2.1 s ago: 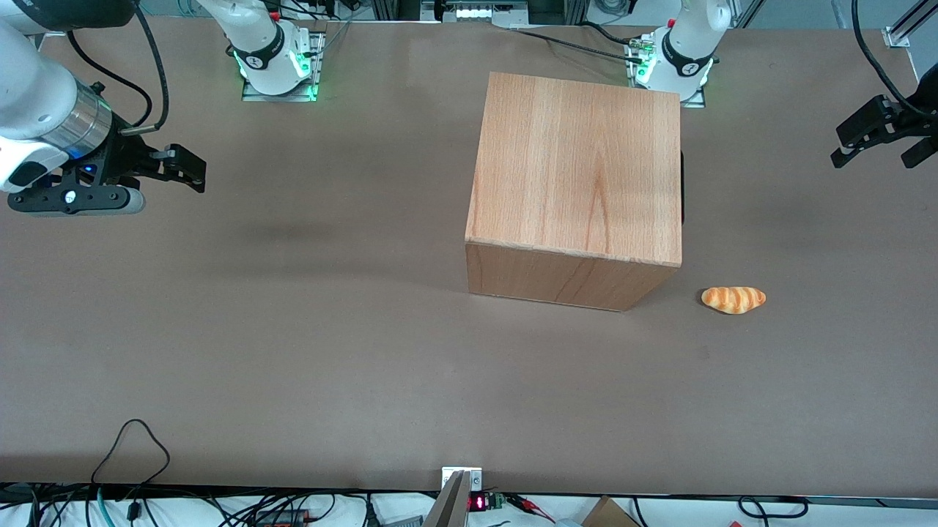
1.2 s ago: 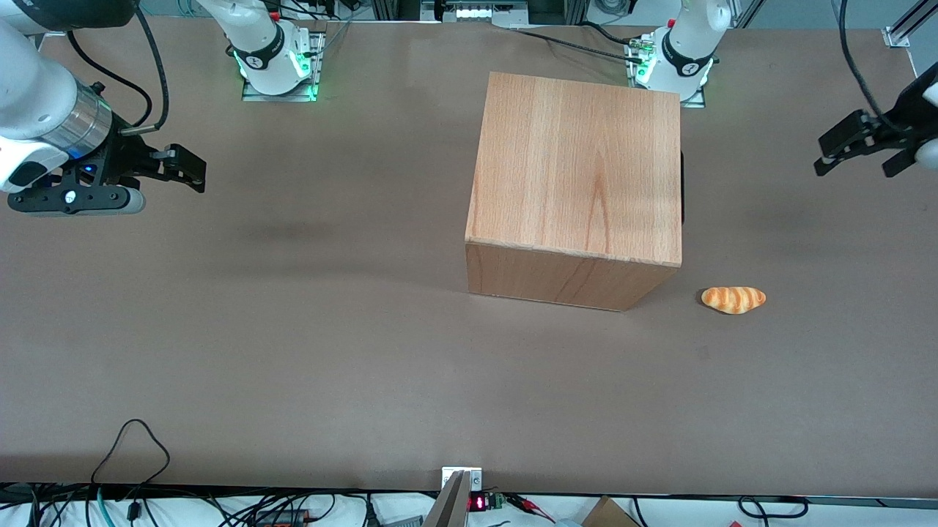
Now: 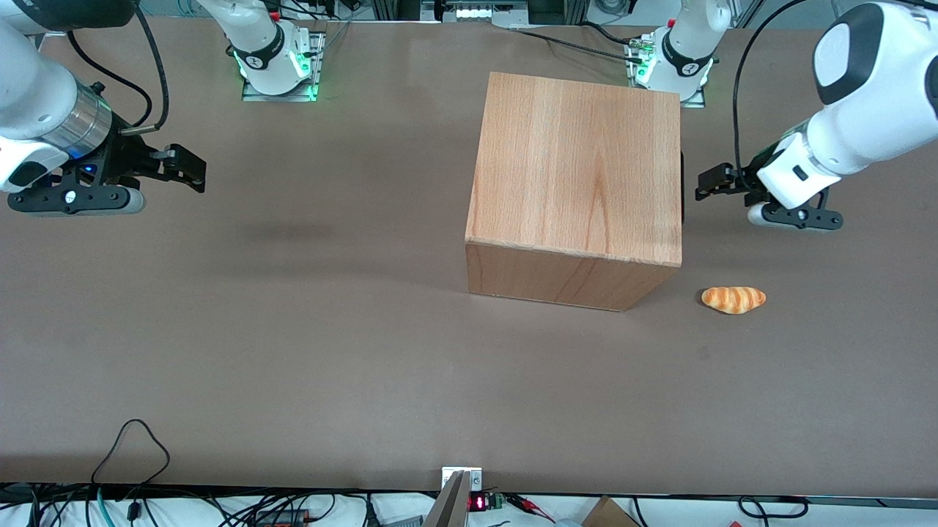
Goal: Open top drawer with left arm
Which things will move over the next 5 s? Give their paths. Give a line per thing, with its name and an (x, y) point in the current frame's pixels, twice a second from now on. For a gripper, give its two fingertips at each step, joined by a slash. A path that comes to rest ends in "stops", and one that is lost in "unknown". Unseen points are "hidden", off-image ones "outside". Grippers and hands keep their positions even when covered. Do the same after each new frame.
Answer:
wooden top drawer with black handle: (602, 193) (602, 193) (602, 193) (602, 193) (602, 193) (602, 193) (602, 193) (618, 194) (642, 197) (668, 199) (693, 201)
right gripper: (696, 195)/(699, 180) (688, 193)/(691, 180) (681, 193)/(684, 181) (679, 193)/(682, 181) (679, 193)/(682, 182) (679, 194)/(682, 184) (680, 195)/(682, 187) (693, 198)/(695, 191) (717, 203)/(719, 195) (743, 205)/(744, 198) (770, 207)/(771, 200)

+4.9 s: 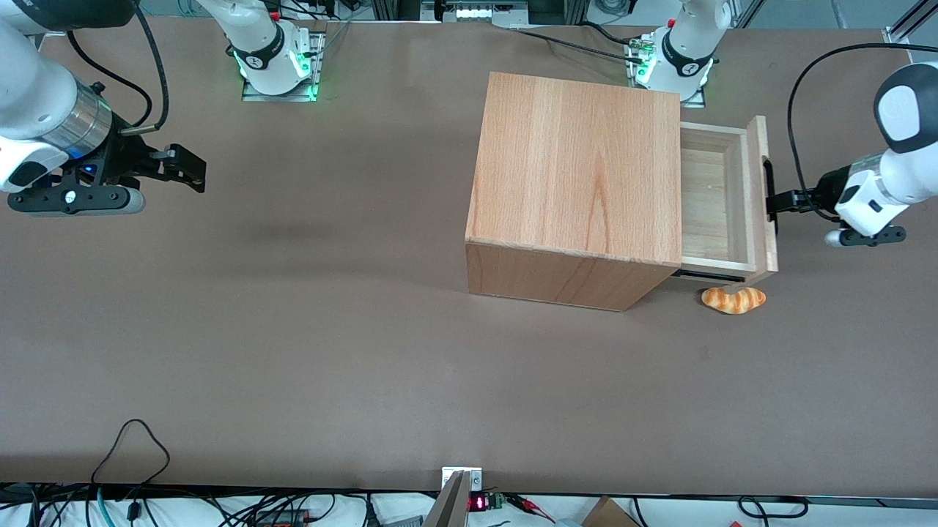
wooden top drawer with black handle: (690, 201) (702, 202) (713, 203) stops
right gripper: (767, 206)/(768, 199) (781, 209)/(782, 201) (795, 212)/(796, 203) (813, 210)/(816, 202) (824, 206)/(831, 193) (826, 200)/(834, 183) (824, 195)/(832, 176) (819, 189)/(826, 167) (809, 182)/(814, 156) (813, 174)/(818, 148) (821, 170)/(825, 143)

